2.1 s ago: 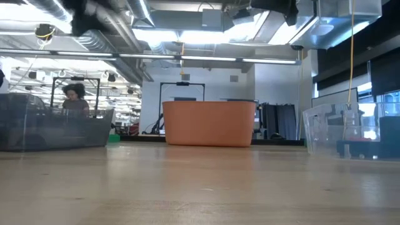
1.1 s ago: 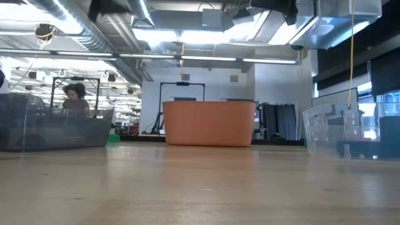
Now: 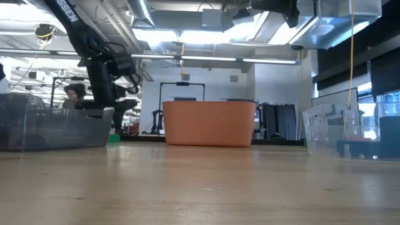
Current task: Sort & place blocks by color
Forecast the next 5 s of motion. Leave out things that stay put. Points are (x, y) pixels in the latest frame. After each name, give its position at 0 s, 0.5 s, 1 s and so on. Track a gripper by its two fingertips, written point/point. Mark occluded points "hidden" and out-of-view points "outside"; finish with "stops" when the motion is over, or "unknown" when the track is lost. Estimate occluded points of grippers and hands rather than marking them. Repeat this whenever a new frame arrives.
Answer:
green block: (112, 138) (118, 134) (128, 111) hidden hidden hidden (183, 20) (185, 29) (185, 31) (199, 35) (222, 31)
robot's left gripper: (105, 128)/(119, 128) (104, 137)/(116, 139) (124, 121)/(130, 119) (141, 4)/outside outside outside (183, 31)/(181, 20) (184, 41)/(184, 31) (184, 41)/(184, 30) (184, 41)/(184, 29) (149, 28)/(149, 6)
robot's right gripper: outside/(252, 8) outside/(252, 8) outside/(252, 8) outside/(251, 9) outside/(251, 10) outside/(221, 2) outside/(204, 16) (196, 18)/(197, 36) (190, 13)/(191, 33) (191, 16)/(192, 30) (253, 31)/(252, 41)

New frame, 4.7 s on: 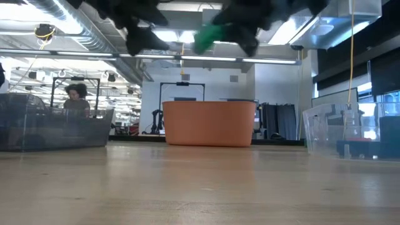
green block: (209, 38) (231, 27) (252, 16) (247, 26) hidden hidden hidden hidden hidden hidden hidden
robot's left gripper: (172, 46)/(172, 25) (145, 6)/outside outside outside outside outside outside stops
robot's right gripper: (209, 23)/(209, 36) (262, 22)/(262, 33) (265, 3)/(264, 16) (256, 14)/(257, 25) (230, 84)/(236, 87) (227, 112)/(236, 116) (223, 72)/(236, 81) (237, 1)/(244, 29) stops

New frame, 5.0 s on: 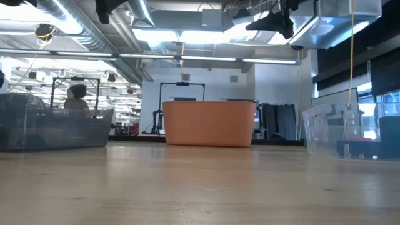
robot's right gripper: (238, 2)/(245, 29) (238, 2)/(245, 29) (249, 41)/(265, 58) (292, 114)/(316, 114) (299, 134)/(324, 136) (305, 142)/(328, 146) (319, 143)/(321, 143) (306, 112)/(310, 113) (297, 131)/(318, 133) (302, 143)/(323, 141) (296, 146)/(311, 147)

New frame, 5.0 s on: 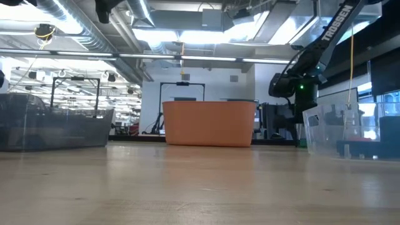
green block: (306, 143) (283, 106) (260, 4) (260, 3) (243, 5) (226, 12) (215, 31) hidden hidden hidden hidden
robot's right gripper: (296, 146)/(311, 147) (275, 111)/(283, 113) outside/(253, 10) outside/(254, 6) (246, 3)/(247, 15) (220, 3)/(223, 13) (213, 67)/(219, 71) (218, 110)/(226, 112) (221, 97)/(237, 102) outside/(236, 21) outside

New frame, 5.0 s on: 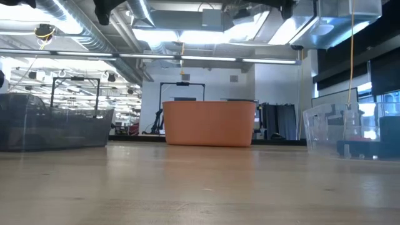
green block: hidden hidden hidden hidden hidden (349, 43) hidden hidden hidden (219, 62) hidden
robot's left gripper: outside outside outside outside outside outside outside (140, 1)/outside (140, 1)/outside (140, 1)/outside outside
robot's right gripper: outside outside outside outside outside (378, 47)/(386, 64) (216, 7)/(218, 21) outside outside (219, 75)/(226, 79) (223, 111)/(235, 114)

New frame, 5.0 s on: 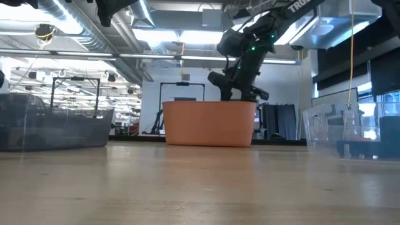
green block: hidden (233, 86) (239, 97) hidden hidden hidden hidden hidden hidden hidden hidden
orange bin: (209, 123) (209, 123) (209, 123) (203, 123) (198, 122) stops
robot's right gripper: (223, 111)/(235, 114) (225, 84)/(244, 90) (234, 100)/(256, 100) (226, 104)/(249, 108) (231, 71)/(251, 77) (250, 9)/(258, 42) outside/(252, 8) outside/(252, 8) outside outside outside

